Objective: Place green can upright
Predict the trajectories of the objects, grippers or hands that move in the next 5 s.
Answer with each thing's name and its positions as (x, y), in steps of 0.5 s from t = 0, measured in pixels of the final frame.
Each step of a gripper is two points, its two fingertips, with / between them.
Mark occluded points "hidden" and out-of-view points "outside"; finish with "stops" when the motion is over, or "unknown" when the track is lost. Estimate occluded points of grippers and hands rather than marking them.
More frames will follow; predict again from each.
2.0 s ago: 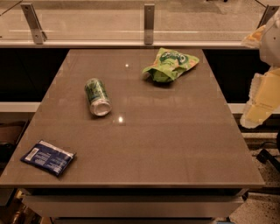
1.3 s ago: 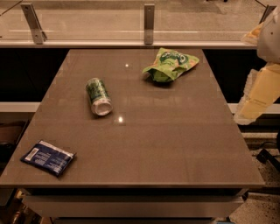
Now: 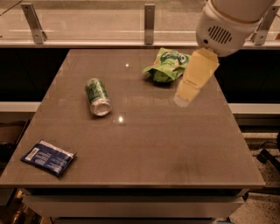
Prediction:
robot gripper: (180, 104)/(209, 39) (160, 94)/(202, 40) (149, 89)/(202, 41) (142, 86)/(201, 43) (130, 84)/(192, 47) (119, 82)/(183, 51) (106, 82)/(171, 53) (96, 83)/(161, 55) (90, 83)/(155, 57) (86, 83)/(152, 59) (82, 82)/(148, 61)

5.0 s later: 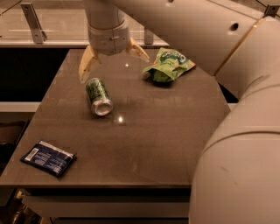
green can: (99, 97) (99, 97) (99, 97) (99, 97) (99, 97) (99, 97) (101, 95) (103, 94) (104, 93) (105, 92) (106, 90)
robot gripper: (82, 82)/(148, 61) (78, 86)/(144, 67) (74, 91)/(140, 74) (73, 95)/(136, 80) (77, 97)/(133, 83) (80, 100)/(131, 87) (90, 102)/(118, 94) (91, 102)/(117, 94) (93, 101)/(117, 94) (94, 100)/(117, 93) (95, 97)/(119, 88)

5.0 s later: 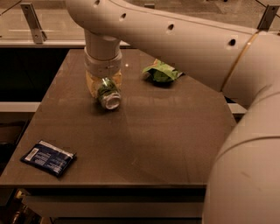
green can: (106, 90) (111, 82) (115, 75) (117, 66) (118, 59) (112, 56) (107, 53) (104, 53) (104, 57) (102, 67) (99, 75)
robot gripper: (95, 97)/(119, 88) (100, 88)/(122, 79) (104, 80)/(124, 70) (106, 71)/(122, 60) (108, 65)/(120, 53) (103, 63)/(114, 50) (98, 61)/(107, 47) (96, 61)/(105, 47) (97, 65)/(105, 51) (95, 75)/(104, 60) (93, 83)/(101, 68)

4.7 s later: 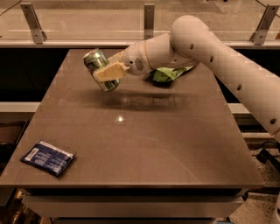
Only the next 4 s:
green can: (101, 70) (98, 78) (95, 85) (92, 87) (90, 87) (90, 87) (90, 87) (91, 86) (97, 85)
robot gripper: (95, 78)/(103, 63) (92, 86)/(100, 70) (89, 93)/(98, 77) (86, 96)/(94, 79) (84, 95)/(92, 79) (84, 95)/(92, 79) (84, 95)/(93, 79) (85, 99)/(94, 77) (88, 110)/(99, 70)

